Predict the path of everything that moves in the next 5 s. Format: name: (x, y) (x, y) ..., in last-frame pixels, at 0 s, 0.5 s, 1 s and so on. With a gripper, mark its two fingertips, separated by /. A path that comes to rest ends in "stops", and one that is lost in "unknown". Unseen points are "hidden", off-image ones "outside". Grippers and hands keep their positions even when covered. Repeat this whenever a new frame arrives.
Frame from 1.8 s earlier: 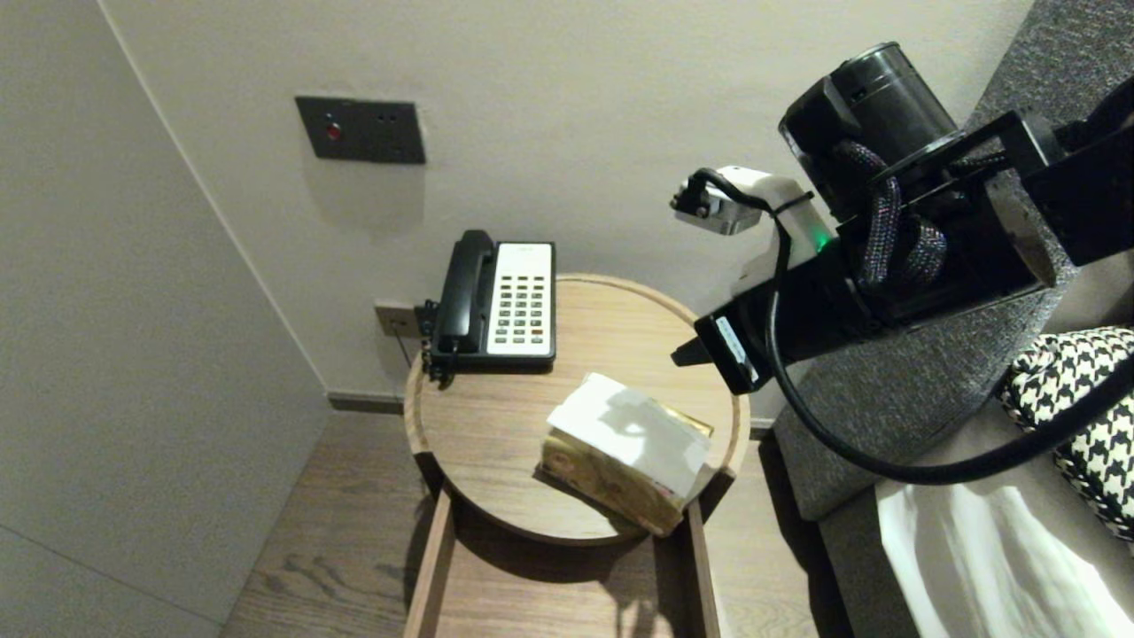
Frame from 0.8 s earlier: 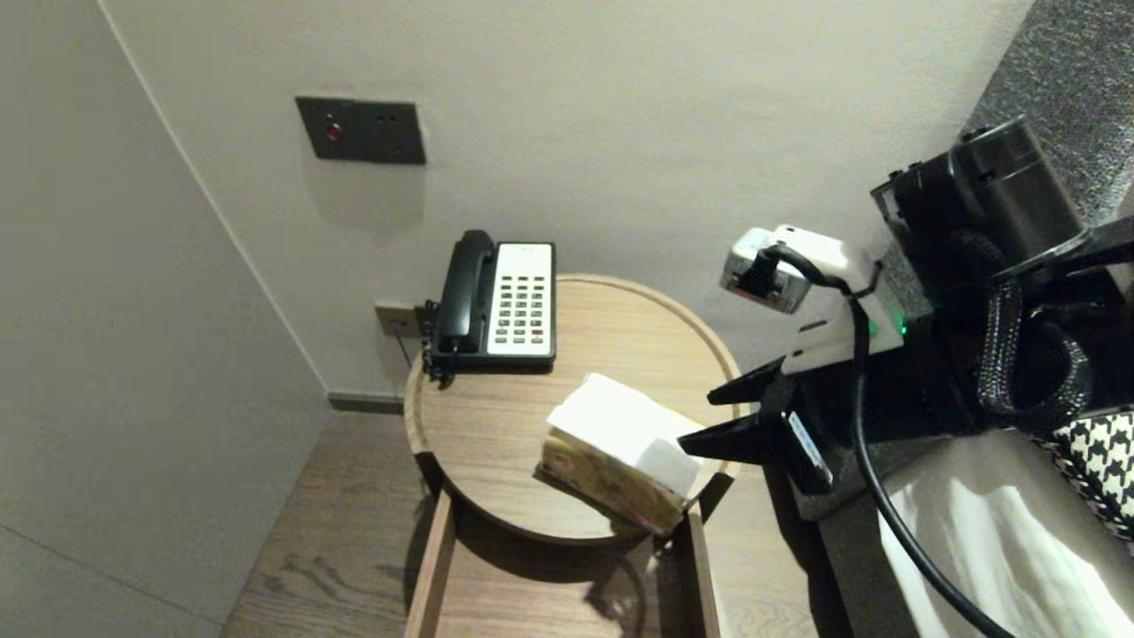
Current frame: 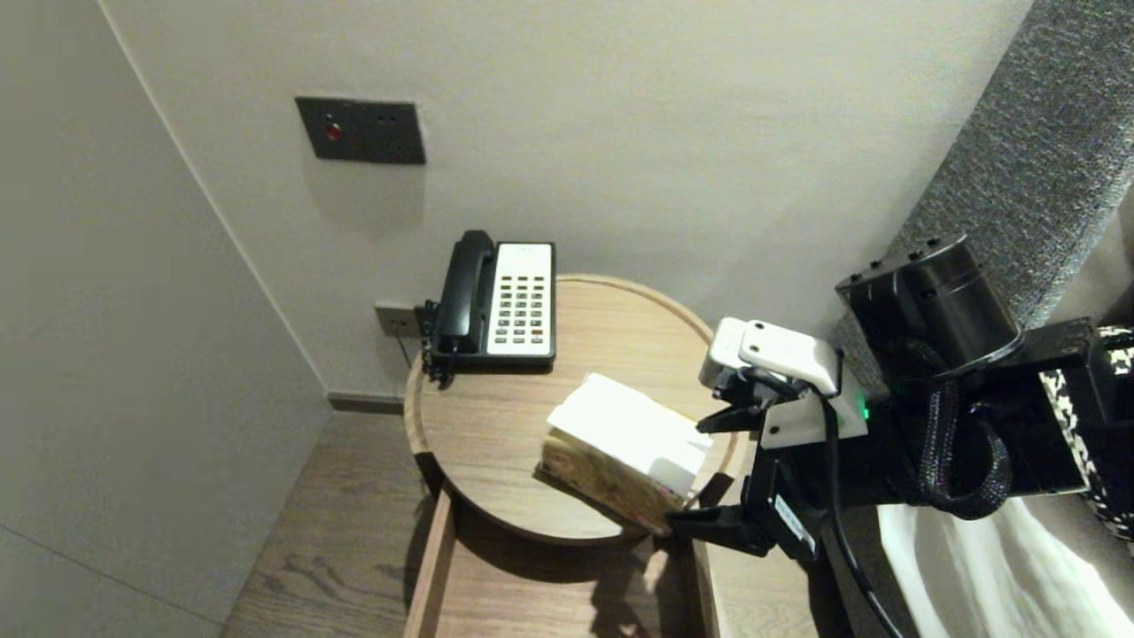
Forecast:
robot's right gripper: (666, 514)/(699, 422) (649, 495)/(689, 405) (643, 497)/(684, 411) (635, 497)/(676, 414) (639, 494)/(680, 410) (642, 488)/(684, 403) (634, 500)/(673, 414) (631, 505)/(670, 419) (630, 511)/(668, 426) (632, 502)/(671, 416) (631, 493)/(670, 407)

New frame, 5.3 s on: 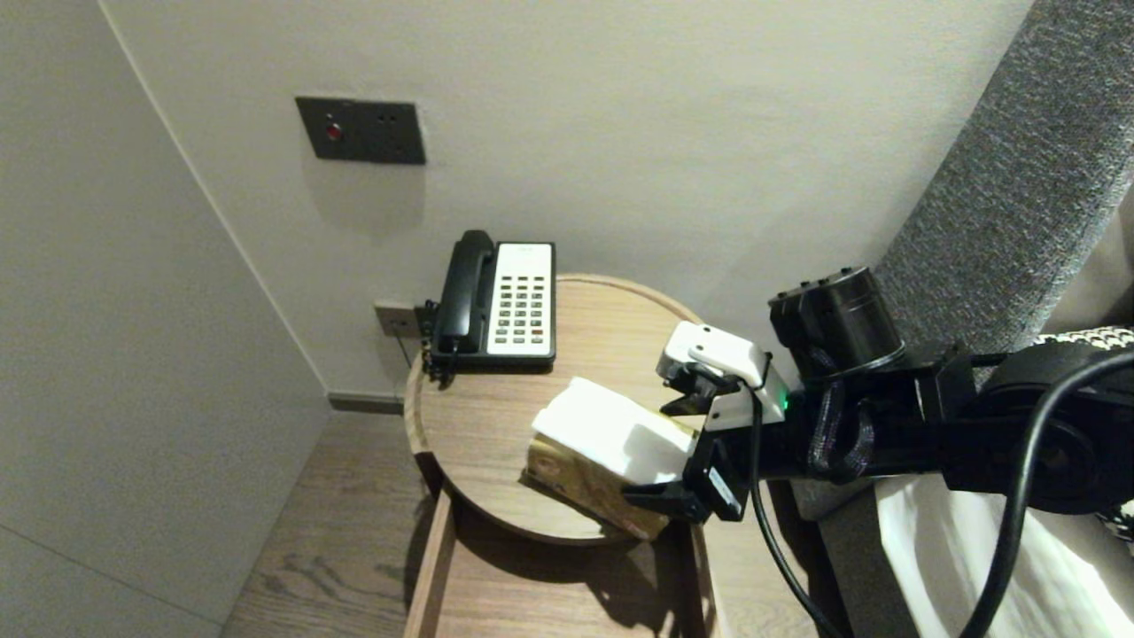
gold tissue pack: (611, 457) (611, 457) (611, 455) (617, 448) (614, 478) (599, 542) hidden (558, 636) stops
robot's right gripper: (625, 491)/(664, 407) (621, 492)/(660, 410) (623, 492)/(656, 422) (633, 467)/(655, 425) (633, 446)/(658, 410) (615, 525)/(642, 476) outside/(644, 630) outside outside outside outside

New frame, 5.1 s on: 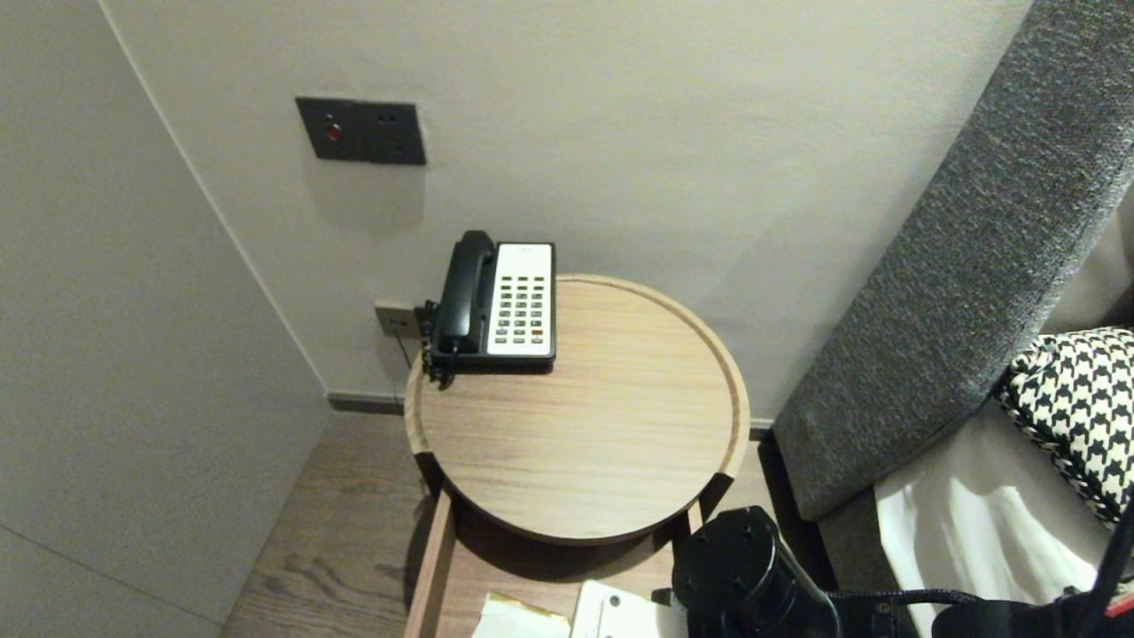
robot's right gripper: outside outside/(579, 618) outside/(573, 624) outside/(576, 619) outside/(578, 619) outside/(584, 601) outside/(590, 583) outside/(607, 582) outside/(631, 570) outside/(685, 558) (706, 593)/(712, 585)

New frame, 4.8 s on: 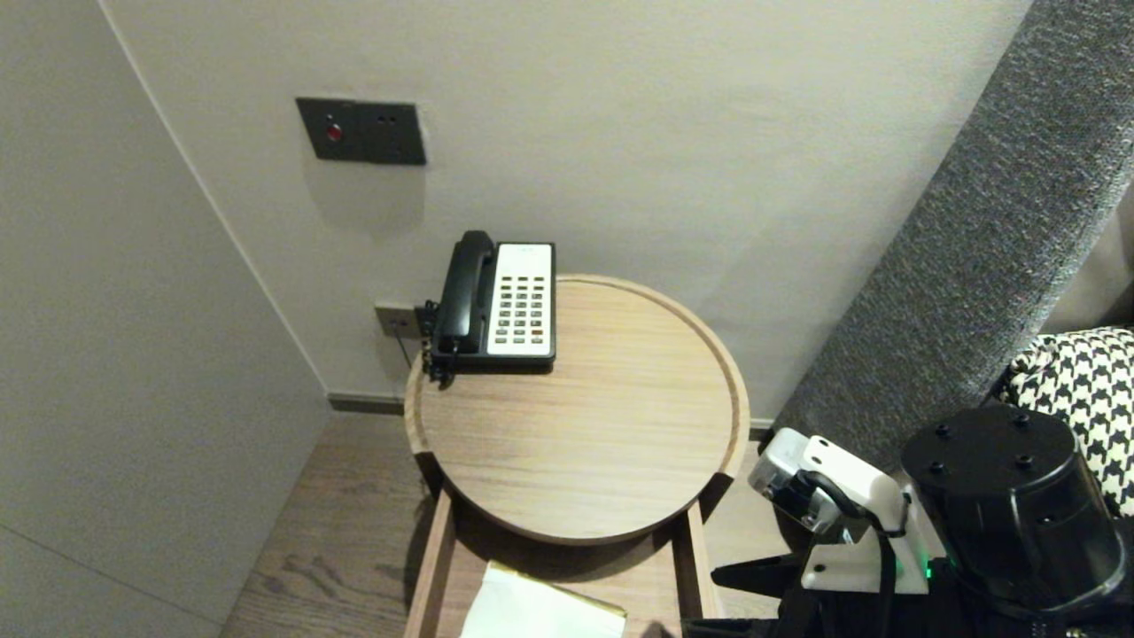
gold tissue pack: (540, 634) (540, 634) (540, 634) (540, 634) (540, 634) (540, 634) (539, 627) (539, 608) (540, 578) (540, 552) hidden
wooden nightstand drawer: (560, 606) (560, 606) (560, 606) (560, 606) (560, 606) (560, 606) (560, 603) (561, 597) (563, 585) (566, 568) (568, 550)
robot's right gripper: (682, 616)/(713, 567) (738, 588)/(741, 585) outside outside outside outside outside outside outside (703, 598)/(705, 596) (702, 568)/(705, 566)

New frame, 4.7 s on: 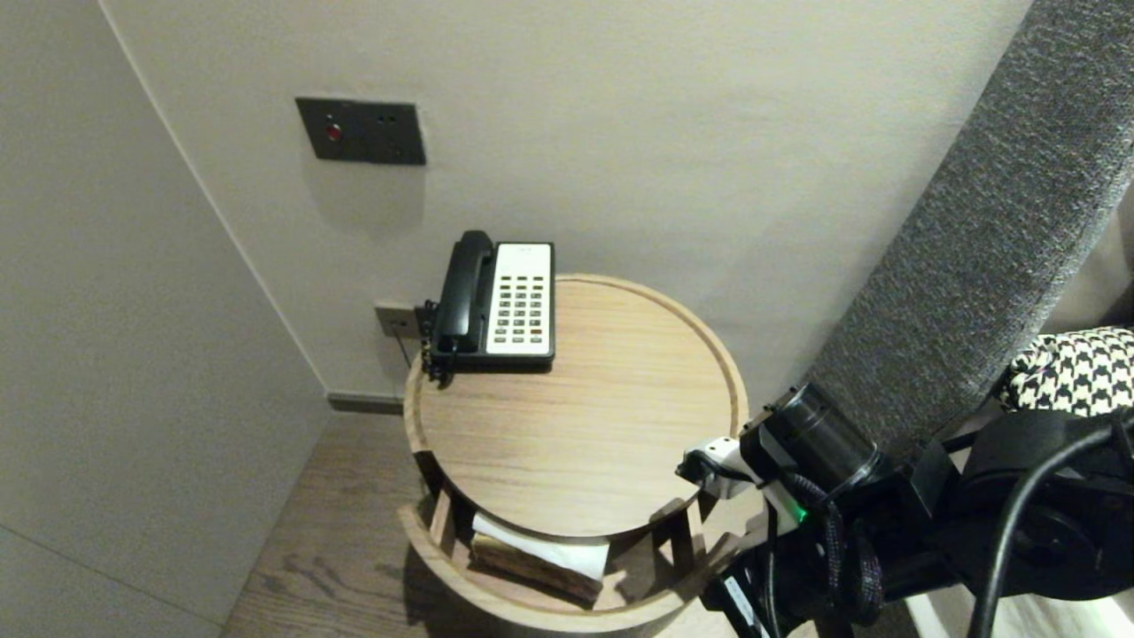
wooden nightstand drawer: (567, 562) (568, 543) (569, 528) stops
robot's right gripper: (703, 588)/(705, 586) (701, 558)/(704, 556) (701, 524)/(704, 522) (701, 518)/(703, 517) (703, 514)/(705, 513) (760, 568)/(762, 567) (858, 508)/(860, 507) (989, 383)/(993, 383) (1095, 471)/(1100, 471) outside outside

